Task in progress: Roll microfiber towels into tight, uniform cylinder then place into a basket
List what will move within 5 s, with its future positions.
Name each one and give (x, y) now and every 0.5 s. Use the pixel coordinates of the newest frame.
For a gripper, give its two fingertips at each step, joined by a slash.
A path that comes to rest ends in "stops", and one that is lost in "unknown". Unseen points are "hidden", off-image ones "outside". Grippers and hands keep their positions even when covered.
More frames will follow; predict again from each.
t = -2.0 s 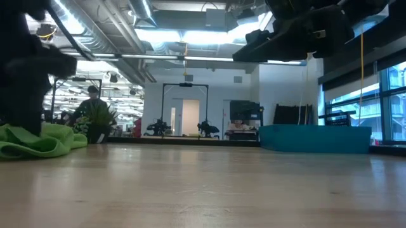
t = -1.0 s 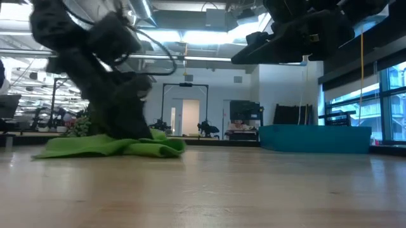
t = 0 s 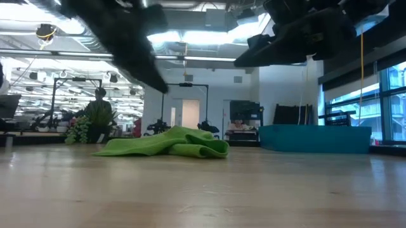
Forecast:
green microfiber towel: (168, 143) (168, 143) (168, 143) (168, 142) (170, 138) (171, 133) (173, 128) (179, 124) (181, 123) stops
robot's left gripper: (167, 92)/(166, 89) (133, 87)/(126, 84) (114, 115)/(107, 116) (110, 137)/(105, 138) (106, 162)/(102, 165) (118, 139)/(118, 139) (171, 74)/(171, 74) (178, 64)/(178, 64) stops
robot's right gripper: (250, 62)/(235, 64) (251, 62)/(236, 65) (251, 63)/(236, 66) (251, 63)/(236, 66) (251, 63)/(236, 66) (250, 67)/(235, 70) (210, 72)/(205, 70) (194, 72)/(199, 71) (206, 100)/(211, 97) (212, 134)/(220, 130) (218, 152)/(225, 148)

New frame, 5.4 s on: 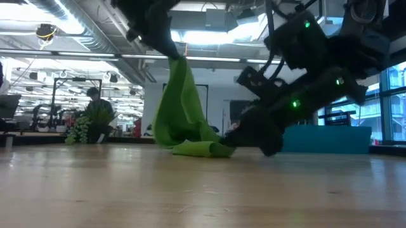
green microfiber towel: (185, 120) (205, 99) (198, 78) (199, 76) (200, 90) (202, 108) (202, 123) (199, 145) (179, 150) (176, 153) (179, 154)
robot's left gripper: (178, 59)/(178, 59) (166, 21)/(166, 21) (162, 10)/(162, 10) (153, 22)/(153, 22) (152, 37)/(152, 37) (121, 65)/(121, 65) (112, 93)/(112, 93) (92, 133)/(92, 133) (49, 145)/(49, 145) (52, 138)/(52, 138) (65, 132)/(65, 132)
robot's right gripper: (220, 145)/(220, 144) (225, 61)/(225, 61) (238, 35)/(238, 35) (236, 31)/(236, 31) (241, 52)/(241, 52) (256, 60)/(256, 60) (285, 93)/(285, 93) (302, 132)/(299, 132) (285, 104)/(275, 105) (308, 124)/(292, 124) (298, 139)/(284, 135)

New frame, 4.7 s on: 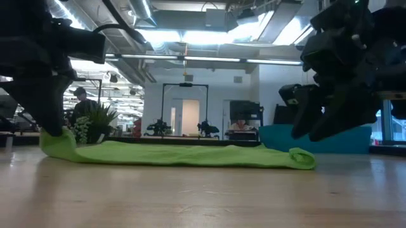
green microfiber towel: (178, 154) (180, 154) (181, 153) (183, 152) (192, 148) (204, 144) (217, 141) (233, 144) (259, 149) (264, 150) (264, 151)
robot's left gripper: (56, 135)/(56, 135) (70, 127)/(70, 127) (71, 127)/(71, 127) (71, 126)/(71, 126) (131, 89)/(131, 89) (197, 82)/(197, 82) (229, 84)/(229, 84) (271, 92)/(271, 92) (313, 119)/(313, 119) (312, 118)/(312, 118) (314, 114)/(316, 115)
robot's right gripper: (311, 138)/(294, 136) (312, 138)/(295, 135) (308, 151)/(290, 147) (304, 161)/(297, 160) (301, 161)/(300, 161) (306, 160)/(295, 158) (305, 109)/(292, 109) (306, 86)/(296, 87) (310, 94)/(300, 95) (331, 99)/(318, 102) (331, 98)/(318, 101)

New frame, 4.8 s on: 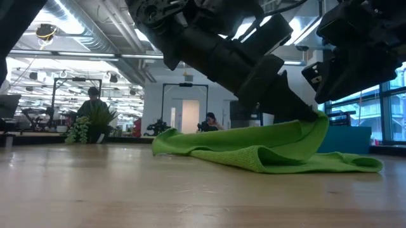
green microfiber towel: (264, 150) (263, 153) (262, 153) (253, 153) (221, 153) (199, 151) (199, 151) (199, 151) (199, 151) (199, 150) (200, 148)
robot's left gripper: (314, 116)/(315, 116) (322, 98)/(326, 98) (259, 106)/(262, 108) (217, 135)/(218, 137) (200, 93)/(202, 94) (166, 59)/(167, 59) (123, 95)/(127, 96) (131, 128)/(135, 128) (133, 143)/(137, 143) (144, 141)/(145, 141) (209, 94)/(209, 94)
robot's right gripper: (331, 98)/(318, 101) (331, 98)/(318, 101) (330, 119)/(318, 121) (332, 163)/(320, 162) (288, 164)/(278, 164) (225, 114)/(218, 114) (217, 99)/(211, 99) (226, 70)/(220, 72) (227, 71)/(220, 73) (234, 72)/(227, 74) (251, 68)/(245, 69)

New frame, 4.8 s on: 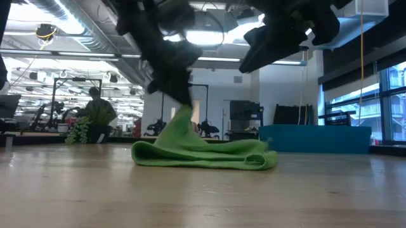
robot's left gripper: (191, 109)/(191, 109) (216, 104)/(216, 104) (218, 105)/(219, 105) (220, 102)/(225, 99) (217, 105)/(222, 103) (217, 105)/(222, 102) (219, 105)/(223, 102) (209, 92)/(214, 88) (178, 70)/(182, 67) stops
robot's right gripper: (248, 70)/(242, 71) (251, 68)/(245, 69) (251, 68)/(245, 69) (248, 71)/(244, 72) (248, 71)/(244, 72) (249, 71)/(244, 72) (249, 71)/(245, 72) (244, 84)/(243, 85) (240, 128)/(238, 129) (228, 125)/(230, 125) (228, 141)/(229, 142)

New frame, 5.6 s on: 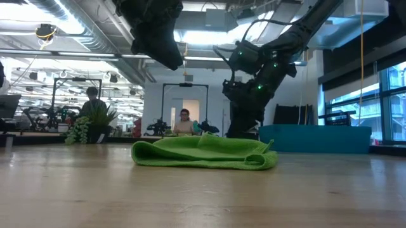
green microfiber towel: (205, 152) (205, 152) (206, 151) (215, 152) (221, 153) (221, 153) (221, 153) (221, 153) (222, 150) (223, 145) (224, 140)
robot's left gripper: (177, 68)/(181, 65) (177, 68)/(181, 64) (177, 68)/(181, 65) (176, 69)/(180, 65) (178, 71)/(182, 67) (191, 117)/(189, 119) (186, 136)/(182, 140) (184, 148)/(180, 153) (174, 152)/(174, 152) (186, 91)/(186, 91) (178, 94)/(178, 94)
robot's right gripper: (229, 138)/(231, 138) (229, 147)/(230, 147) (224, 137)/(224, 137) (256, 128)/(256, 128) (270, 138)/(270, 138) (269, 138)/(269, 138) (267, 137)/(267, 137) (266, 137)/(266, 137) (266, 135)/(266, 135) (261, 99)/(261, 99) (288, 105)/(288, 105)

